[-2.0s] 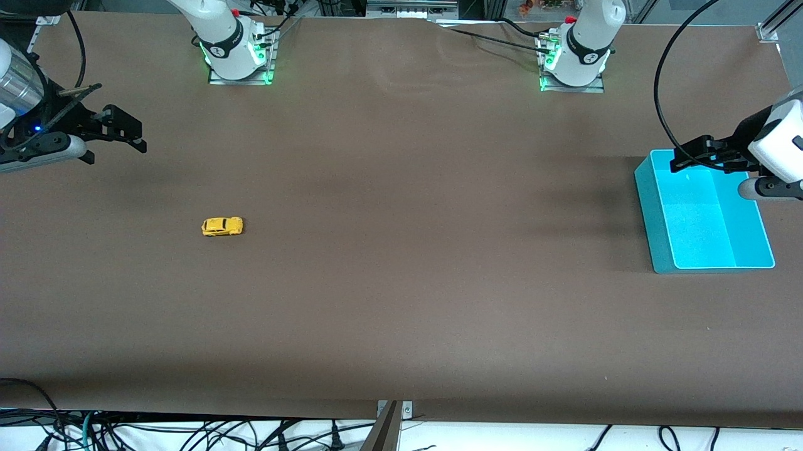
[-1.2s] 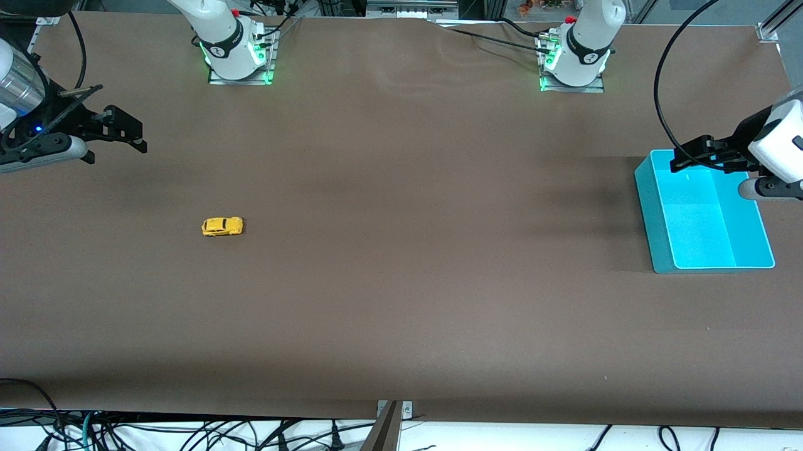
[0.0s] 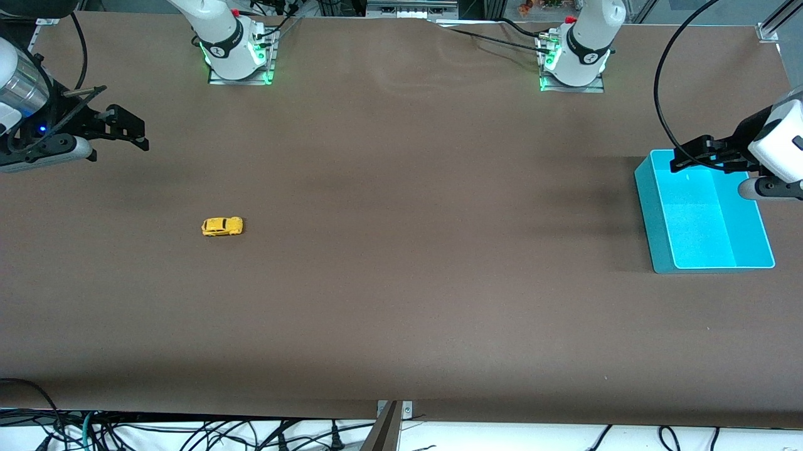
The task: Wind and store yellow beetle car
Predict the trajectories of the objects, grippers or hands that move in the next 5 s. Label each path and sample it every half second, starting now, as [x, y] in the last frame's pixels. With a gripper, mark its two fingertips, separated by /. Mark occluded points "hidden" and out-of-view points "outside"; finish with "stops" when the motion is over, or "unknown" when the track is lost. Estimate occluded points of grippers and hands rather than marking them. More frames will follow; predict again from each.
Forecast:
yellow beetle toy car: [222, 227] [222, 227] [222, 227] [222, 227] [222, 227] [222, 227] [222, 227] [222, 227] [223, 226] [232, 225] [250, 223]
robot's right gripper: [97, 156]/[144, 147] [97, 156]/[144, 147] [97, 156]/[145, 146] [100, 158]/[146, 148] [138, 193]/[179, 183] [178, 214]/[208, 190] [196, 228]/[210, 196] [208, 237]/[214, 206] [215, 234]/[219, 212] [221, 231]/[223, 218] [245, 230]/[246, 217]

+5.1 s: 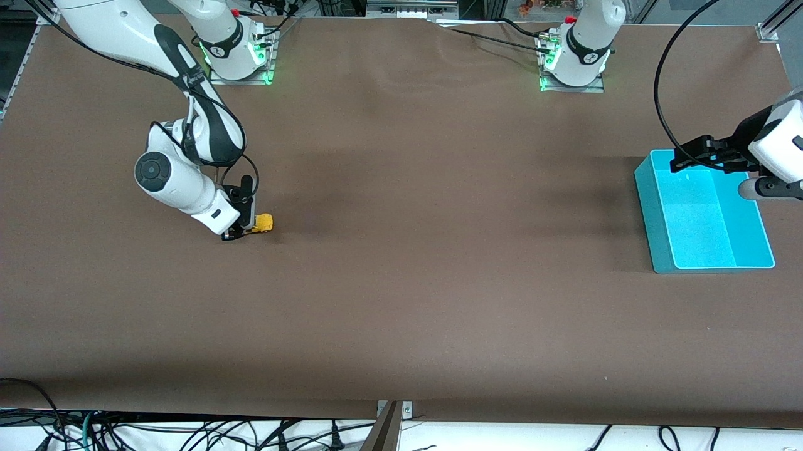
yellow beetle toy car: [252, 223] [255, 223] [241, 225] [211, 228] [179, 231] [179, 231] [194, 230] [282, 229] [468, 231] [595, 231] [621, 231]
robot's left gripper: [674, 167]/[723, 168] [674, 167]/[723, 168] [674, 167]/[723, 168] [675, 167]/[723, 168] [675, 167]/[723, 168] [675, 167]/[723, 168] [675, 167]/[723, 168] [675, 167]/[723, 168] [674, 167]/[723, 168] [668, 168]/[716, 171] [644, 155]/[687, 174]
robot's right gripper: [247, 230]/[248, 216] [249, 230]/[250, 217] [237, 232]/[238, 218] [202, 235]/[203, 222] [172, 236]/[175, 222] [171, 236]/[174, 222] [173, 241]/[178, 211] [166, 250]/[169, 216] [134, 242]/[148, 204] [113, 215]/[146, 183] [102, 180]/[146, 164]

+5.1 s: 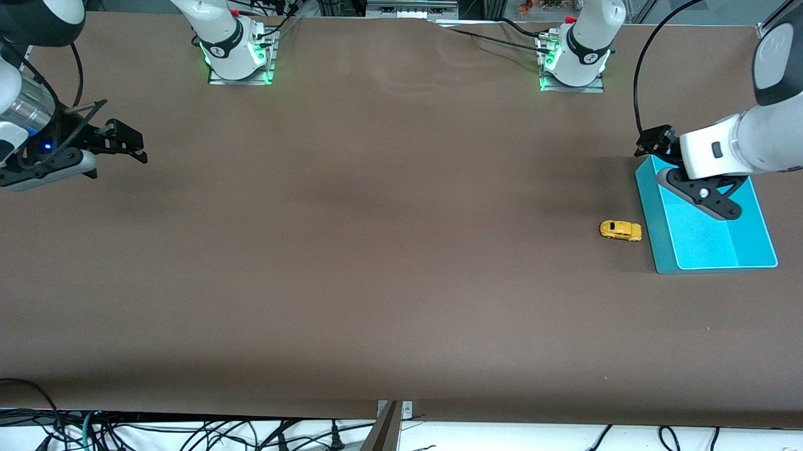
yellow beetle toy car: [621, 231] [621, 231] [621, 231] [621, 231] [621, 231] [621, 231] [621, 231] [621, 231] [614, 231] [622, 223] [686, 209]
robot's left gripper: [640, 152]/[678, 176] [640, 166]/[659, 202] [640, 189]/[651, 224] [626, 202]/[634, 234] [624, 212]/[630, 243] [623, 217]/[627, 247] [621, 216]/[625, 246] [616, 219]/[618, 242] [611, 224]/[611, 240] [615, 216]/[614, 233] [692, 201]/[692, 221]

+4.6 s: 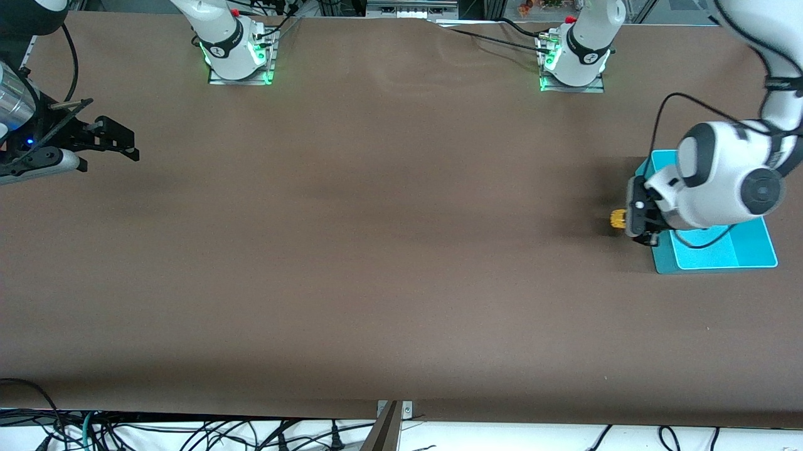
yellow beetle toy car: [632, 219] [705, 205] [716, 199] [701, 201] [695, 204] stops
robot's left gripper: [632, 211]/[631, 229] [709, 197]/[709, 216] [712, 191]/[714, 208] [693, 193]/[695, 209] [687, 199]/[689, 215] [685, 198]/[689, 219] [697, 187]/[701, 219] [703, 184]/[714, 218] [658, 195]/[685, 225] [648, 167]/[687, 188] [645, 158]/[688, 163]

